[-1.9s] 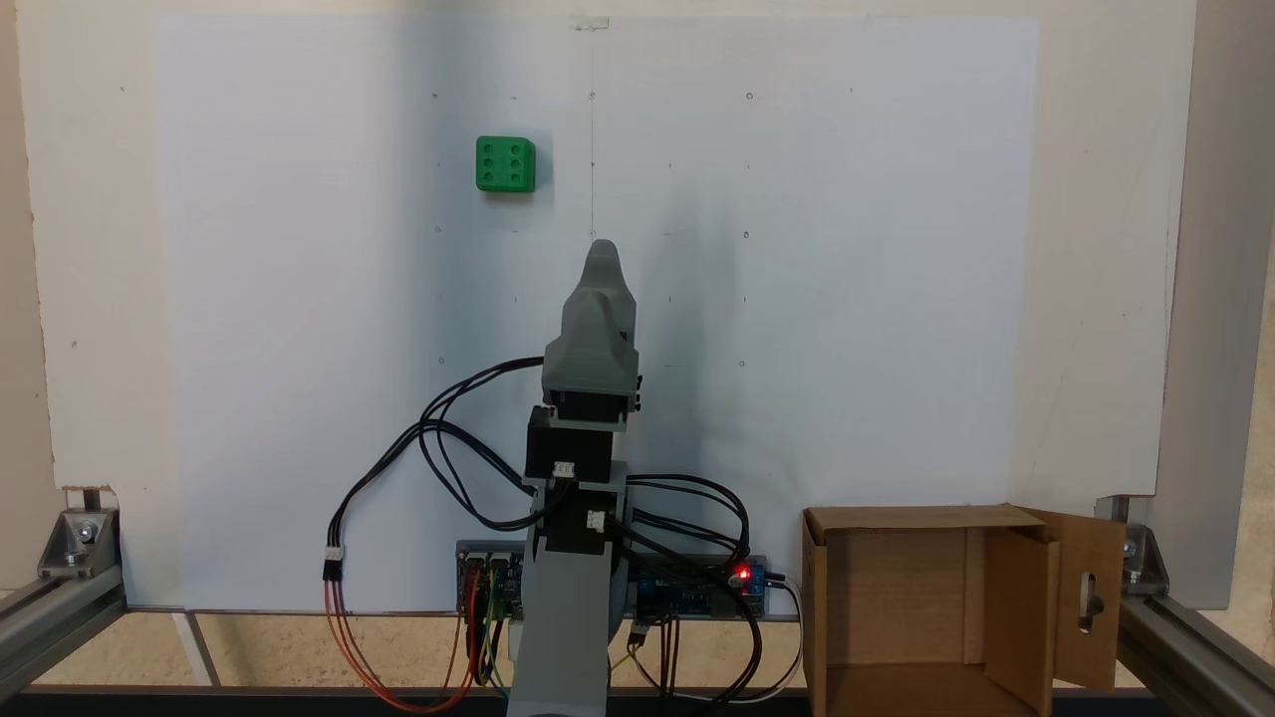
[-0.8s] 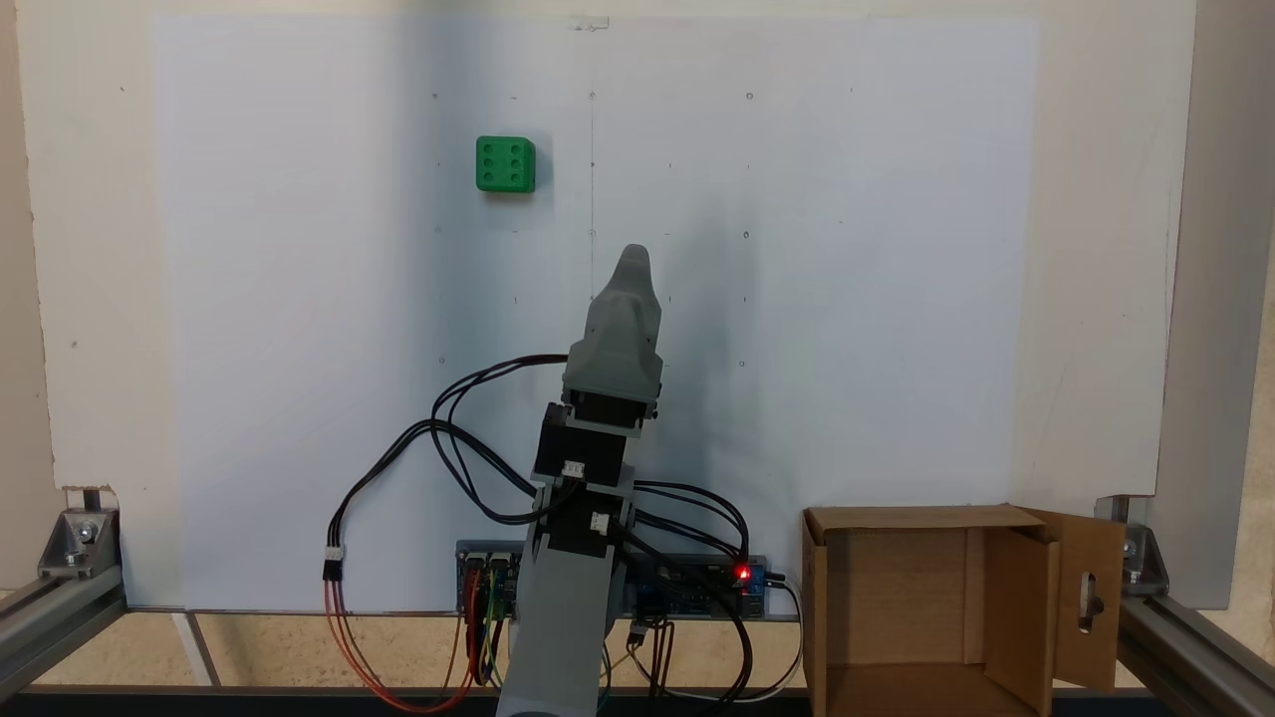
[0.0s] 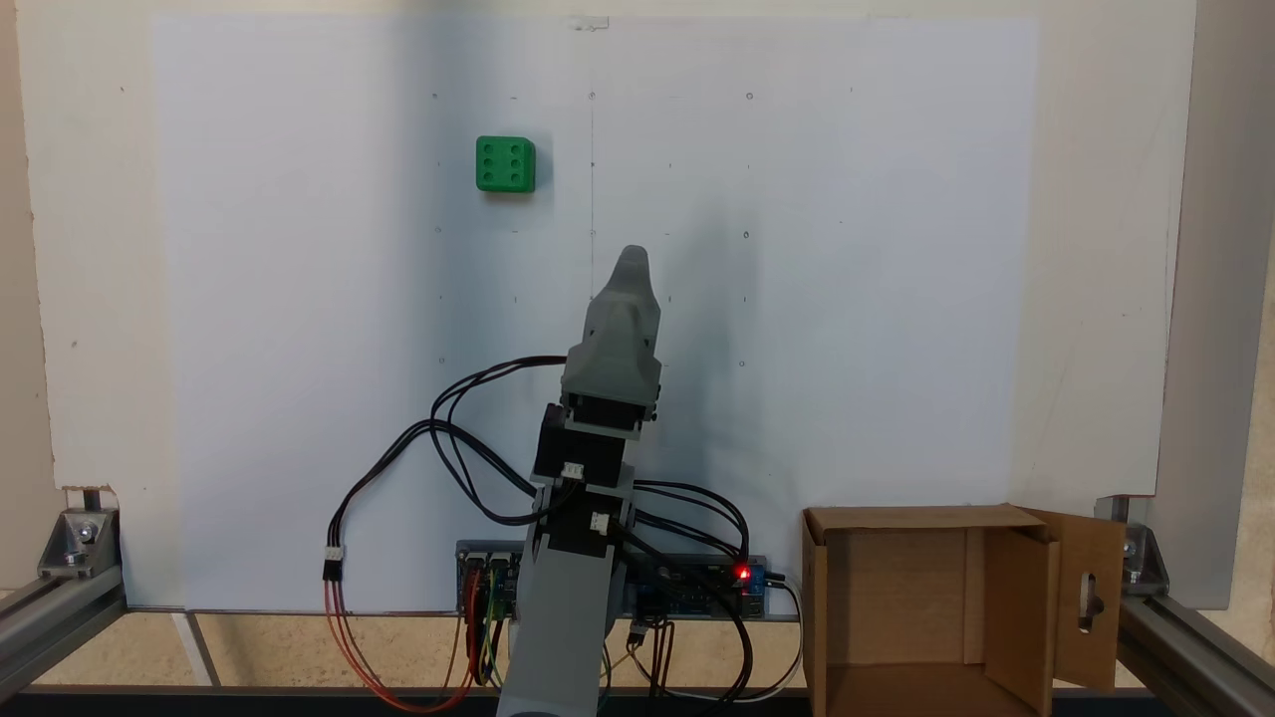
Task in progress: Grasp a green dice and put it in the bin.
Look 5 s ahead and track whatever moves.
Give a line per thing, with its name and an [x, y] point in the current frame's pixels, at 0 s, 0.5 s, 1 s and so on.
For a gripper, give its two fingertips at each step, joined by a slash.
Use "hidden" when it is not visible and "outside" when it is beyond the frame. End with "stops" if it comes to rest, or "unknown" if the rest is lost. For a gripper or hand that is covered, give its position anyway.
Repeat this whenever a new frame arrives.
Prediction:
gripper: [598, 380]/[614, 314] [598, 380]/[615, 314] [652, 285]/[664, 241] [557, 154]/[564, 181] [528, 138]/[526, 222] [458, 38]/[461, 133] [451, 29]/[445, 125] [450, 33]/[446, 127] [463, 40]/[458, 129] [470, 46]/[465, 132] [472, 41]/[467, 124]

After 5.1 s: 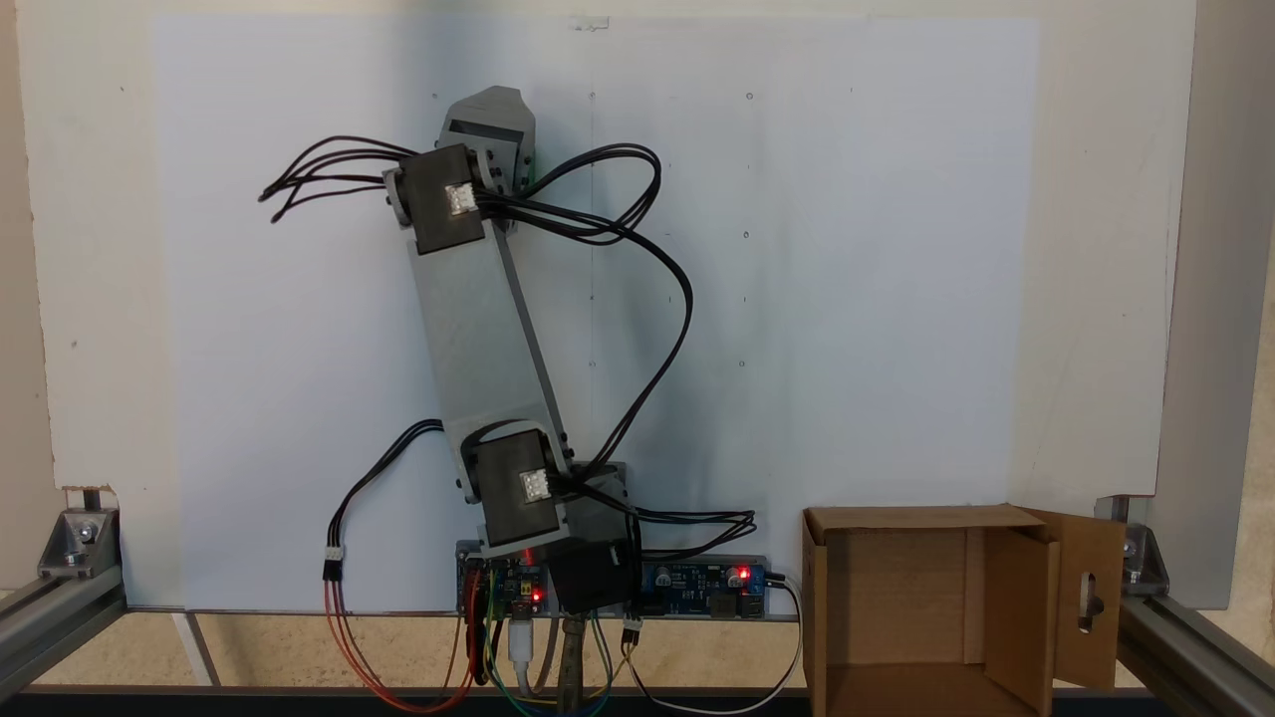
green dice: [506, 163] hidden hidden hidden hidden hidden hidden hidden [918, 615] [933, 588] [940, 582]
gripper: [475, 42]/[470, 125] [483, 52]/[477, 132] [488, 58]/[482, 136] [499, 63]/[491, 133] [497, 92]/[492, 131] [492, 92]/[486, 136] [620, 152]/[598, 192] [1056, 433]/[1008, 446] [1027, 646]/[984, 646] [1078, 624]/[999, 627] [1075, 252]/[983, 287]

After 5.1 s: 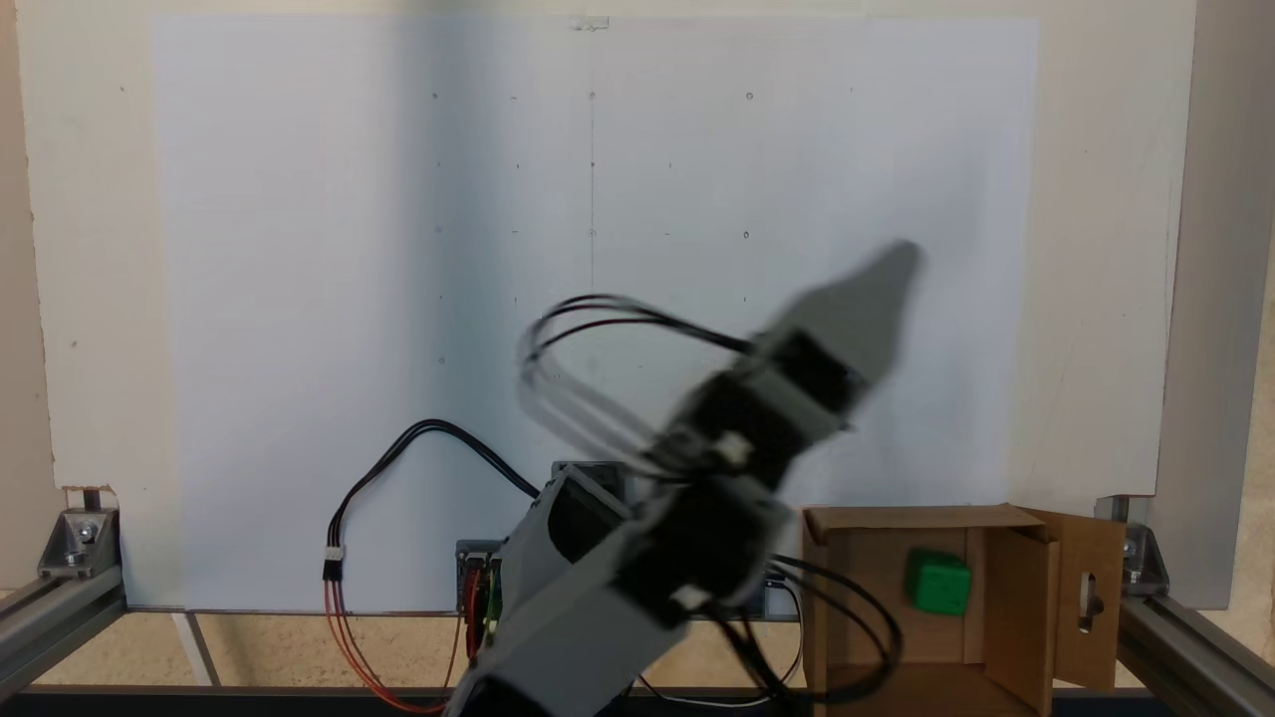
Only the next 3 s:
gripper: [966, 197]/[894, 245] [682, 178]/[674, 206] [589, 215]/[605, 182] [546, 316]/[566, 231] [558, 401]/[574, 313] [564, 398]/[579, 323] [562, 398]/[578, 323]

